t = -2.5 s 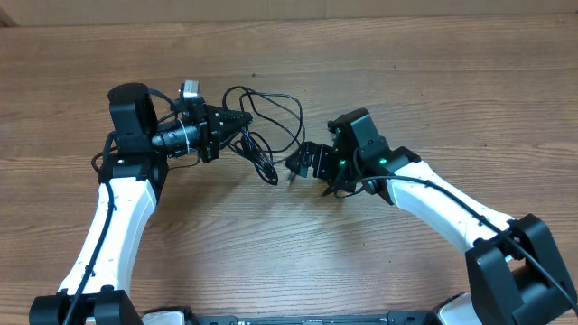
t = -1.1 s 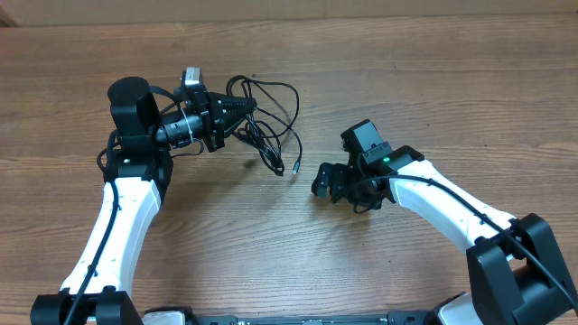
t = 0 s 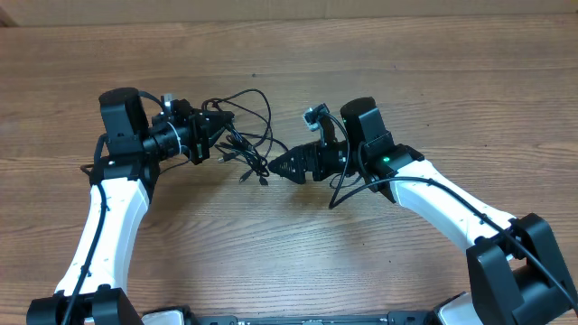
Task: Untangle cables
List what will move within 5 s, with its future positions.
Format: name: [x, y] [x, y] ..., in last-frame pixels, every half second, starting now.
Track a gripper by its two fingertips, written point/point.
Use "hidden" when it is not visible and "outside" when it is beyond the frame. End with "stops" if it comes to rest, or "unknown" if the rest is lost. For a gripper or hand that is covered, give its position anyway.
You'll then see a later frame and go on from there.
tangled black cables: [247, 141] [249, 142] [251, 144] [252, 146] [252, 150] [255, 149] [253, 153] [251, 153] [250, 153] [251, 153] [254, 156]
robot's left gripper: [231, 115]/[231, 115] [228, 118]/[228, 118] [243, 123]/[243, 123] [243, 124]/[243, 123] [239, 141]/[239, 141] [233, 157]/[233, 157] [234, 158]/[234, 157] [240, 153]/[240, 153] [243, 153]/[243, 153] [246, 154]/[246, 153] [248, 154]/[248, 154]
robot's right gripper: [272, 167]/[292, 158] [266, 175]/[271, 147] [260, 175]/[262, 155] [263, 166]/[263, 165] [280, 143]/[280, 143] [320, 129]/[320, 129] [310, 134]/[333, 125] [295, 165]/[304, 144] [274, 193]/[277, 166] [273, 185]/[278, 164] [276, 177]/[276, 176]

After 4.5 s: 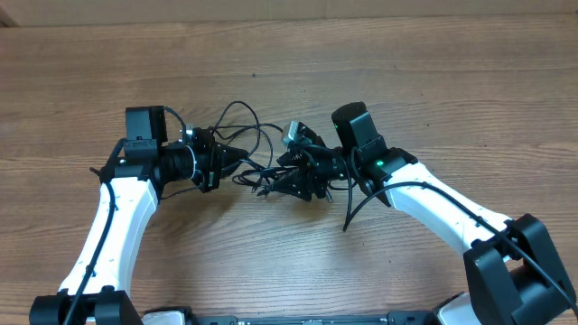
tangled black cables: [251, 153] [254, 156] [257, 159] [261, 162] [271, 162] [266, 169] [259, 166] [258, 167] [259, 172] [261, 181] [258, 179]
robot's left gripper: [246, 154]/[246, 153] [248, 154]/[248, 154] [243, 163]/[243, 163] [245, 179]/[245, 179] [249, 179]/[249, 179] [248, 176]/[248, 176] [248, 166]/[248, 165] [248, 165]/[248, 164] [250, 164]/[250, 164] [249, 163]/[249, 163] [240, 175]/[240, 174]
robot's right gripper: [273, 185]/[278, 164] [276, 177]/[276, 176] [274, 158]/[275, 158] [310, 144]/[311, 144] [322, 139]/[349, 135] [296, 156]/[325, 146] [277, 190]/[294, 175] [267, 211]/[276, 183] [269, 188]/[276, 172] [272, 179]/[272, 179] [263, 171]/[263, 171]

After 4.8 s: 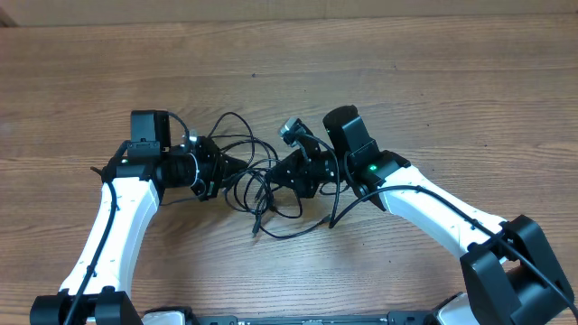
tangled black cables: [259, 181] [256, 177] [256, 179] [257, 184] [245, 200] [246, 201] [249, 201] [251, 201] [255, 200] stops
robot's left gripper: [246, 166]/[246, 165] [231, 184]/[232, 183] [229, 191]/[230, 190] [227, 197]/[227, 197] [228, 196]/[228, 196] [227, 195]/[227, 195] [221, 194]/[221, 193] [225, 193]/[225, 192] [246, 197]/[246, 197] stops
robot's right gripper: [268, 175]/[268, 175] [256, 158]/[257, 158] [254, 153]/[254, 153] [267, 145]/[267, 145] [289, 162]/[326, 155] [268, 207]/[286, 179] [252, 250]/[256, 212] [249, 242]/[257, 201] [250, 233]/[260, 195] [255, 217]/[257, 207] [256, 212]/[256, 212]

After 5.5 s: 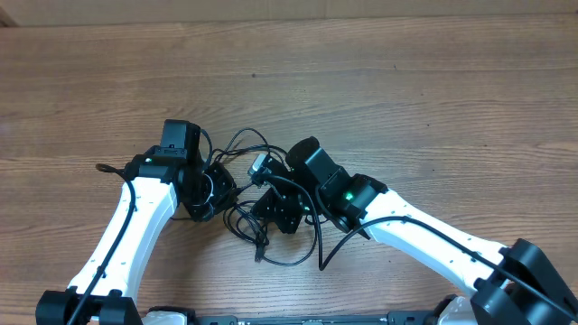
tangled black cables: [256, 200] [252, 206] [250, 209] [256, 203] [259, 200] [257, 200] [254, 199] [246, 198] [245, 196] [242, 206] [251, 194]
robot's left gripper: [235, 200]/[235, 199] [229, 204]/[229, 203] [238, 204]/[238, 204] [250, 190]/[250, 190] [251, 178]/[252, 178] [255, 176]/[255, 176] [238, 187]/[238, 187] [215, 205]/[215, 204] [213, 206]/[213, 206] [213, 206]/[213, 206] [248, 169]/[248, 168]
robot's right gripper: [255, 211]/[255, 210] [257, 176]/[258, 174] [262, 210]/[287, 175] [272, 223]/[298, 189] [279, 214]/[291, 197] [284, 207]/[284, 206] [278, 198]/[278, 198] [260, 155]/[260, 155] [289, 126]/[289, 126] [328, 125]/[329, 125] [285, 178]/[311, 164]

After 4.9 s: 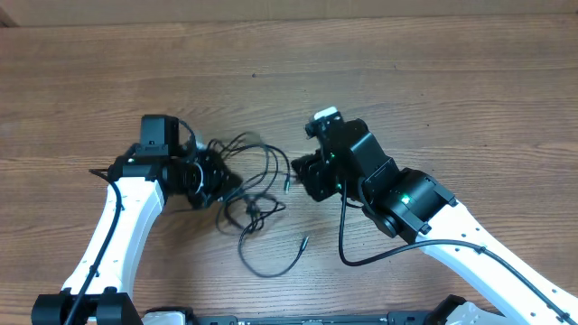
tangled black cables: [253, 199] [245, 176] [239, 170] [236, 171] [233, 170] [229, 171] [226, 173] [226, 173] [228, 172] [242, 153] [255, 168]
robot's left gripper: [243, 177]/[243, 176] [238, 145]/[238, 145] [224, 139]/[224, 139] [223, 137]/[223, 136] [222, 135]/[222, 135] [221, 135]/[221, 134] [221, 134]/[221, 134] [224, 135]/[224, 135] [223, 135]/[223, 134] [228, 153]/[228, 153] [234, 177]/[234, 177]
robot's right gripper: [295, 169]/[315, 159] [264, 200]/[297, 175] [262, 165]/[292, 168] [256, 159]/[278, 168] [253, 161]/[274, 170] [238, 175]/[255, 180] [235, 180]/[249, 185] [241, 180]/[242, 180] [248, 179]/[248, 179] [296, 139]/[296, 139] [333, 144]/[333, 144]

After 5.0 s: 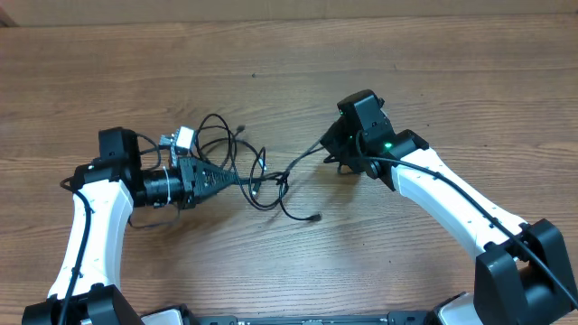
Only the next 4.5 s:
tangled black cables: [255, 168] [258, 175] [262, 183] [258, 190] [244, 197] [236, 200] [243, 190] [242, 179] [238, 171] [241, 162]
robot's left gripper: [234, 177]/[234, 177] [232, 203]/[232, 203] [231, 205]/[231, 205] [225, 212]/[226, 212] [201, 219]/[201, 219] [192, 222]/[192, 222] [206, 202]/[206, 202] [207, 133]/[207, 133] [230, 107]/[230, 107] [230, 68]/[230, 68]
robot's right gripper: [333, 144]/[333, 144] [359, 155]/[359, 155] [382, 166]/[382, 166] [390, 170]/[390, 170] [386, 170]/[386, 170] [398, 166]/[412, 177] [377, 149]/[403, 167] [306, 132]/[342, 131] [290, 144]/[317, 136] [290, 148]/[317, 138]

